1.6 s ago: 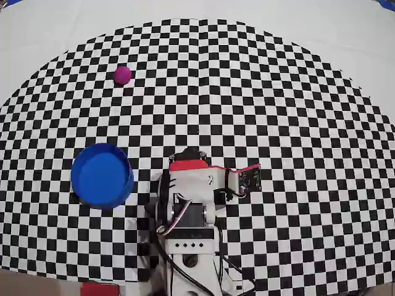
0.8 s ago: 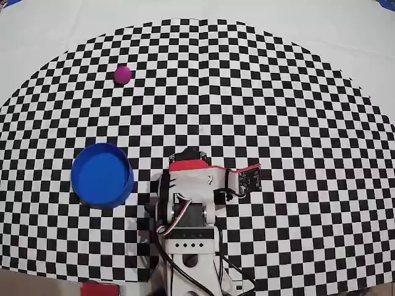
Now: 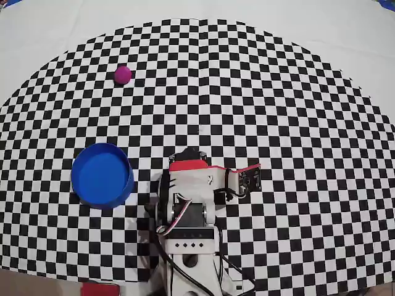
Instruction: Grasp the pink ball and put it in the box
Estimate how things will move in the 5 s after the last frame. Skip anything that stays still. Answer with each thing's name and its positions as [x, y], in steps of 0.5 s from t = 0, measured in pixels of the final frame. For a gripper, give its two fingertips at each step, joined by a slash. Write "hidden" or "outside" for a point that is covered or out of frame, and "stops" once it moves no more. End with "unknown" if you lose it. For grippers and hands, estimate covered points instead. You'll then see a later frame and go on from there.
gripper: [195, 135]/[195, 135] [195, 135]/[195, 135] [195, 135]/[195, 135] [195, 135]/[195, 135] [195, 135]/[195, 135] [195, 135]/[195, 135] [196, 118]/[195, 117] [198, 100]/[180, 95] [199, 85]/[174, 86] [196, 82]/[172, 85] [189, 82]/[165, 85]

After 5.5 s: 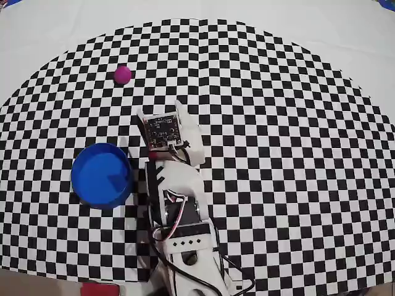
gripper: [175, 84]/[151, 90] [162, 87]/[140, 94] [154, 89]/[132, 97] [153, 90]/[131, 99] [153, 91]/[131, 98] [153, 92]/[131, 99] [151, 93]/[129, 100] [146, 97]/[125, 105] [144, 89]/[123, 97] [143, 86]/[122, 93] [140, 78]/[120, 85]

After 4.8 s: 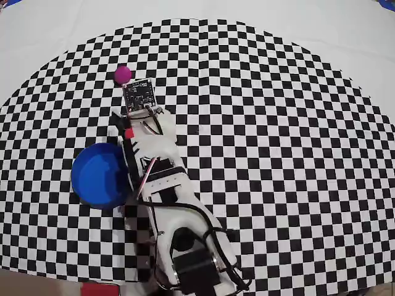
gripper: [141, 81]/[121, 88] [139, 75]/[120, 82] [140, 69]/[122, 75] [139, 64]/[120, 70] [136, 60]/[118, 66] [133, 58]/[116, 64] [133, 57]/[116, 62] [134, 55]/[117, 60] [137, 53]/[120, 58] stops

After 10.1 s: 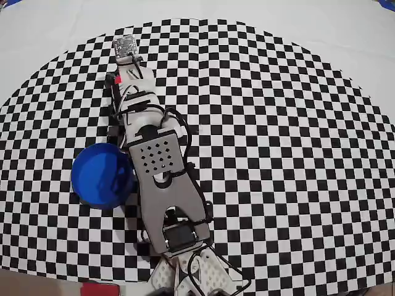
gripper: [132, 50]/[115, 55] [132, 50]/[115, 56] [132, 50]/[120, 54] [132, 50]/[122, 53] [132, 48]/[122, 51] [131, 42]/[120, 46] [131, 40]/[121, 43] [138, 37]/[127, 40] [139, 40]/[128, 43] [141, 45]/[129, 49] [133, 53]/[120, 57]

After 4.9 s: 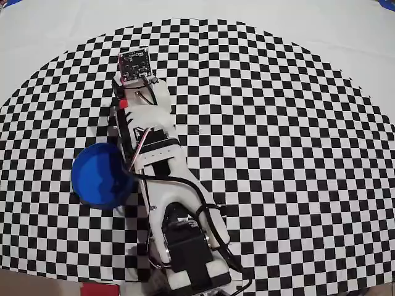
pink ball: [130, 80] [114, 93] [98, 106] [81, 120] [74, 132] [77, 142] [82, 149] [86, 153] [90, 159] [93, 161] [94, 163]
gripper: [137, 50]/[124, 54] [118, 62]/[105, 67] [96, 79]/[85, 86] [80, 90]/[69, 98] [66, 106]/[56, 115] [72, 114]/[62, 123] [77, 122]/[67, 131] [81, 128]/[71, 137] [85, 133]/[75, 142] [88, 136]/[78, 145] [89, 138]/[79, 146]

